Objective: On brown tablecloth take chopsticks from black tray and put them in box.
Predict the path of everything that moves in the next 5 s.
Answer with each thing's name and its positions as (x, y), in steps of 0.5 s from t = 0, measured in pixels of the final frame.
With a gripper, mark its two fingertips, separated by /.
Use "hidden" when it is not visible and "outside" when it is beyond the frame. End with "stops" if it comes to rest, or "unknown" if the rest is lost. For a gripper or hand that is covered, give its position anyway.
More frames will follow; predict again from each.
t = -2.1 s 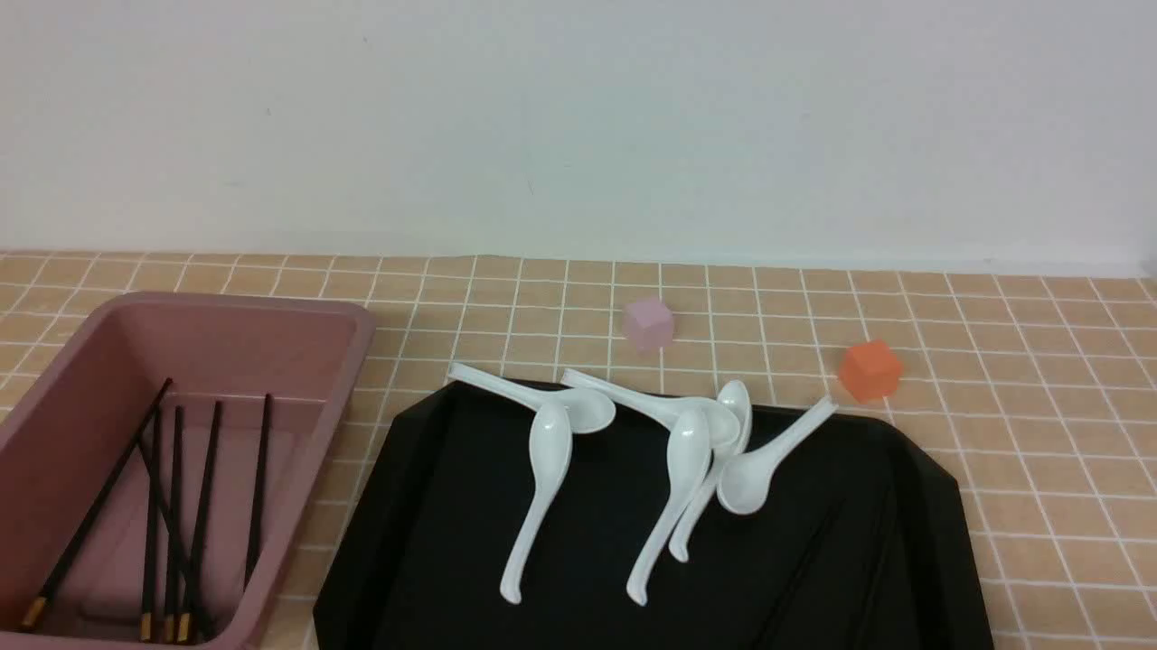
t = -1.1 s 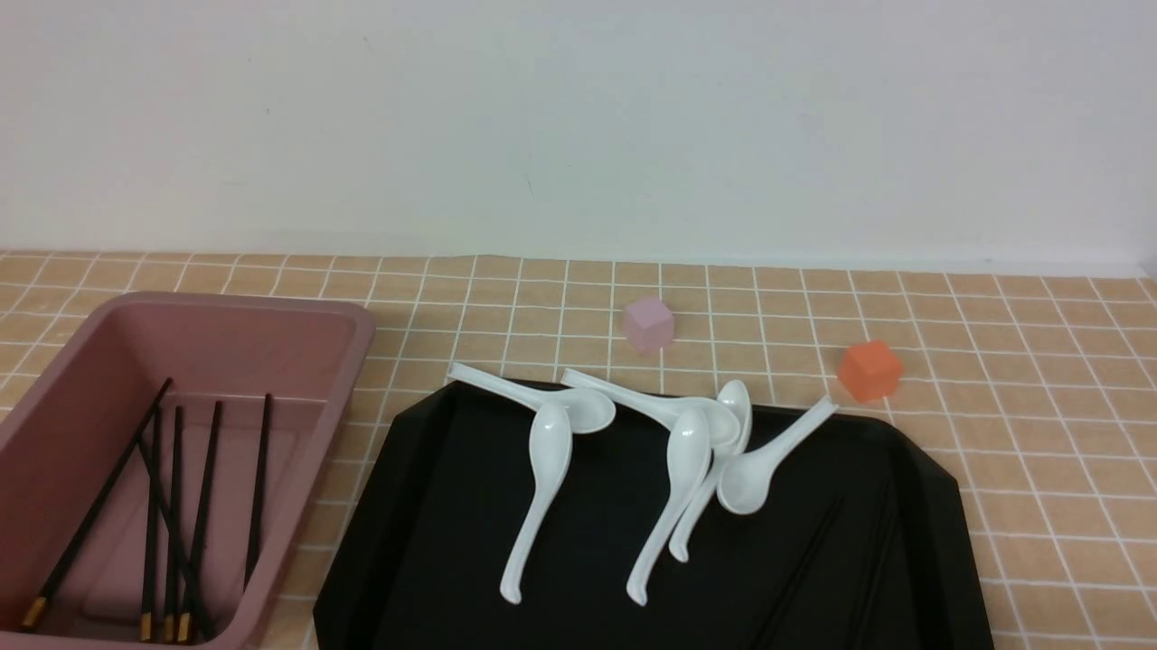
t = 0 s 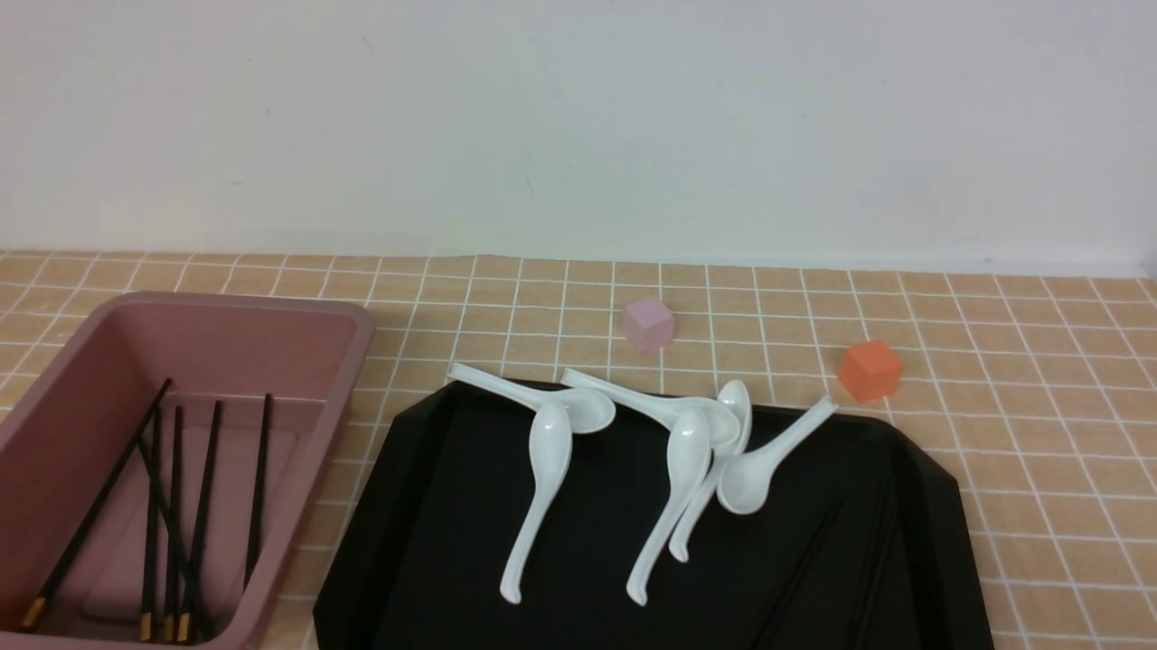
black chopstick with gold band: (779, 603) (779, 603) (779, 603) (779, 603) hidden hidden hidden hidden hidden (166, 374) (147, 456)
black chopstick with gold band: (786, 605) (786, 605) (786, 605) (786, 605) hidden hidden hidden hidden hidden (174, 374) (195, 454)
robot's right gripper: outside outside outside outside outside outside outside outside (525, 386)/(550, 392) (193, 450)/(217, 447) (189, 471)/(241, 459)

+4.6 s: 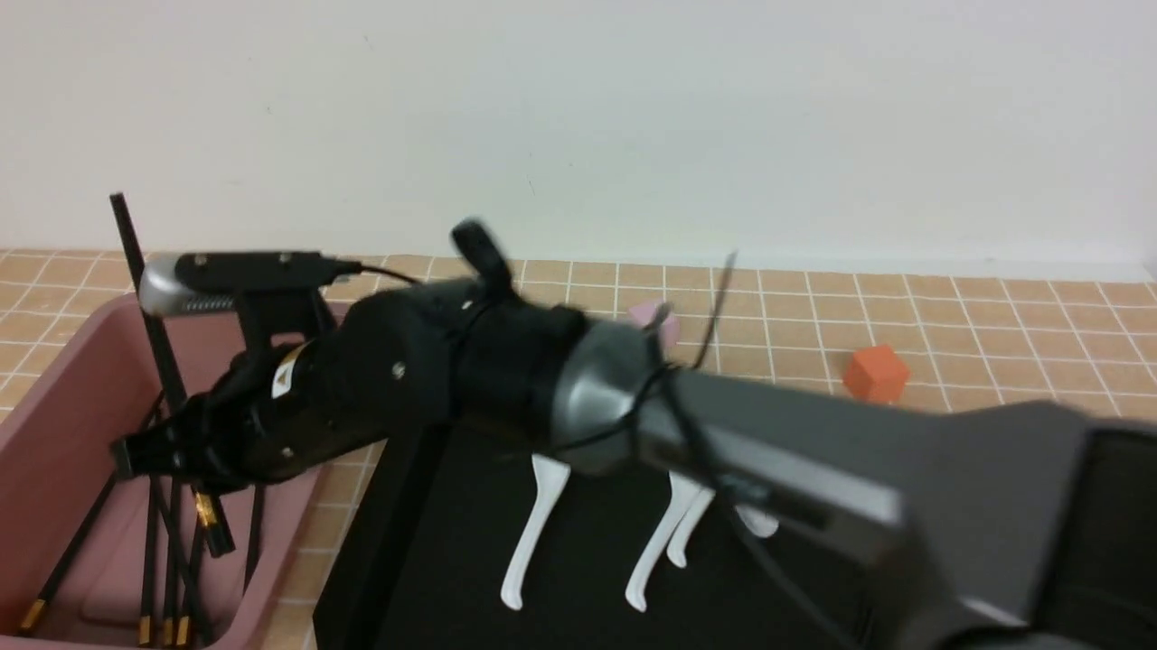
black chopstick with gold band: (166, 374) (144, 469) (130, 525) stops
black chopstick with gold band: (174, 374) (198, 466) (213, 522) stops
robot's right gripper: (188, 456)/(212, 452) (199, 463)/(250, 449) (646, 114)/(646, 114) outside outside/(1029, 648) outside outside outside outside stops

